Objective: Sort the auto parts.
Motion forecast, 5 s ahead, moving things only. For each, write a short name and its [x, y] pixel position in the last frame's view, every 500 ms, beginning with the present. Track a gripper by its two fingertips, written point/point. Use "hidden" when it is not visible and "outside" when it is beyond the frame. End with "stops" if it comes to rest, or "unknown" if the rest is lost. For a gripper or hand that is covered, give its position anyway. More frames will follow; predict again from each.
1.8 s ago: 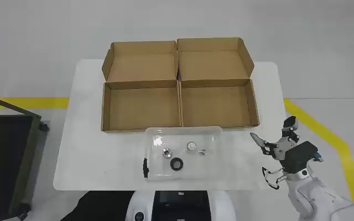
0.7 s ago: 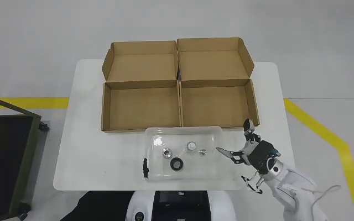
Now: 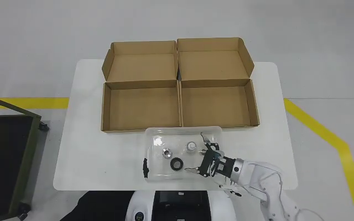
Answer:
white plastic bottle: [191, 146] [191, 146] [191, 147] [192, 145] [188, 140] [199, 124] [212, 107] [215, 101] [208, 99] [203, 101] [198, 104]
robot's right gripper: [185, 171]/[199, 134] [184, 165]/[197, 133] [185, 152]/[191, 139] [186, 150]/[190, 139] [184, 145]/[189, 133] [194, 125]/[200, 113] [213, 109]/[217, 98] [215, 107]/[220, 96] [206, 98]/[214, 91] [195, 101]/[203, 94] [192, 105]/[199, 99]

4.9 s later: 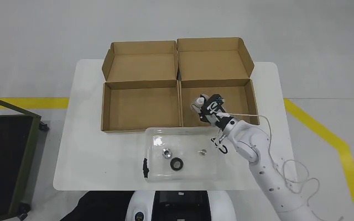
small yellowish vial: [202, 152] [202, 152] [202, 152] hidden hidden hidden hidden [185, 145] [175, 135] [177, 123] [179, 121]
robot's right gripper: [192, 104]/[199, 98] [190, 108]/[201, 97] [187, 122]/[210, 94] [192, 162]/[205, 125] [197, 172]/[203, 136] [199, 161]/[202, 142] [199, 152]/[200, 149] [184, 146]/[185, 143] [166, 133]/[168, 129] [177, 126]/[179, 121] [177, 123]/[180, 118]

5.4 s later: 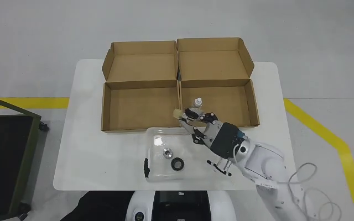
small yellowish vial: [183, 115] [211, 102] [217, 104] hidden hidden hidden [211, 104] stops
robot's right gripper: [181, 116]/[183, 112] [208, 102]/[211, 99] [214, 104]/[216, 102] [211, 103]/[213, 100] [208, 106]/[211, 102] [204, 111]/[221, 87] [199, 132]/[218, 97] [187, 156]/[201, 118] [184, 174]/[190, 134] [180, 176]/[183, 138] [176, 178]/[178, 142]

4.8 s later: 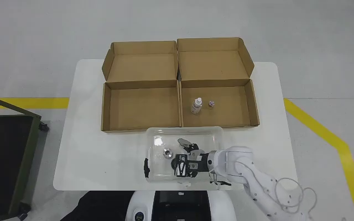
black cylindrical bushing: [178, 164] [178, 164] [176, 158] [180, 150] [184, 145] [193, 131] [201, 121] [189, 121] [172, 119] [165, 109] [164, 108]
robot's right gripper: [177, 177]/[180, 141] [174, 180]/[176, 145] [173, 165]/[174, 151] [177, 157]/[180, 143] [181, 153]/[184, 136] [192, 140]/[195, 119] [204, 126]/[208, 105] [188, 126]/[194, 107] [163, 127]/[170, 112] [160, 115]/[167, 102] [160, 114]/[166, 102]

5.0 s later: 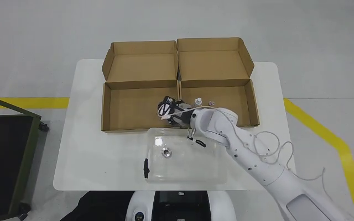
silver metal sleeve: [166, 152] [166, 152] [166, 152] [166, 152] [166, 152] hidden hidden hidden hidden hidden [164, 132]
robot's right gripper: [160, 114]/[166, 102] [161, 115]/[166, 103] [160, 120]/[169, 100] [153, 122]/[164, 94] [161, 154]/[165, 124] [166, 166]/[168, 139] [164, 166]/[166, 141] [163, 158]/[164, 145] [160, 158]/[161, 147] [154, 154]/[156, 141] [159, 139]/[163, 124]

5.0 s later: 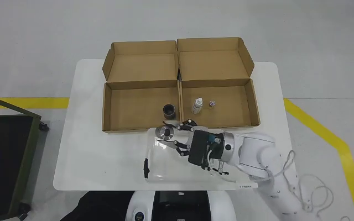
silver metal sleeve: [164, 132] [181, 120] [172, 121] [158, 118] hidden hidden hidden hidden [152, 115] stops
robot's right gripper: [159, 139]/[163, 124] [174, 126]/[180, 110] [165, 127]/[169, 113] [152, 123]/[156, 111] [147, 118]/[150, 108] [148, 118]/[151, 108] [149, 118]/[152, 107] [146, 117]/[149, 104] [145, 119]/[151, 101] [175, 122]/[192, 92] [213, 117]/[243, 89]

